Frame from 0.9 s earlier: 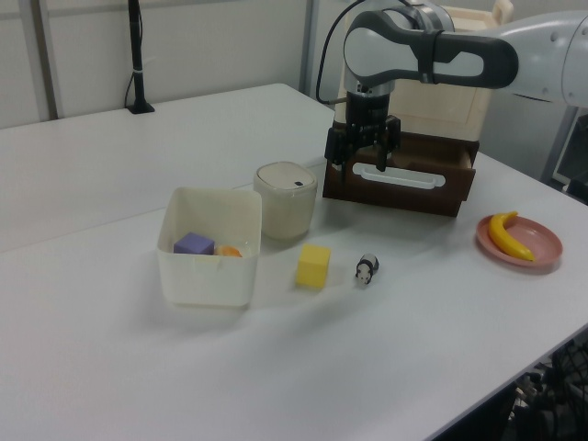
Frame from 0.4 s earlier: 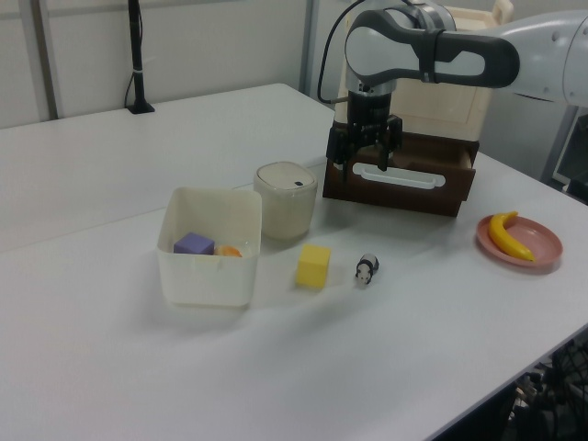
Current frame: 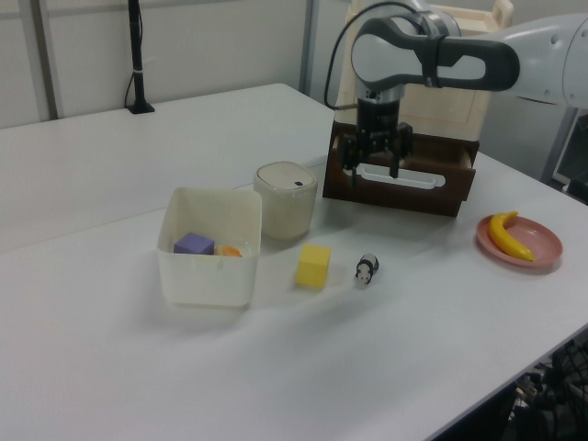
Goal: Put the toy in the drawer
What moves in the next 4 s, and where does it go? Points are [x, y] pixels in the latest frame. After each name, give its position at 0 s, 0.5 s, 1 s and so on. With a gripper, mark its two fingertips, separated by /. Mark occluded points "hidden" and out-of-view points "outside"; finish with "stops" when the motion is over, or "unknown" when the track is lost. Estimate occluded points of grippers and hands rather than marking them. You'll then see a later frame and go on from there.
black and white toy panda: [367, 268] [367, 268] [367, 268] [370, 269] [370, 264] [368, 206] [382, 152] [393, 140] [398, 153]
gripper: [391, 176]/[352, 184] [403, 211]/[362, 214] [405, 240]/[364, 240] [389, 262]/[364, 261] [378, 262]/[365, 262] [374, 200]/[361, 198] [391, 141]/[379, 136] [404, 133]/[393, 127] [413, 149]/[399, 141]

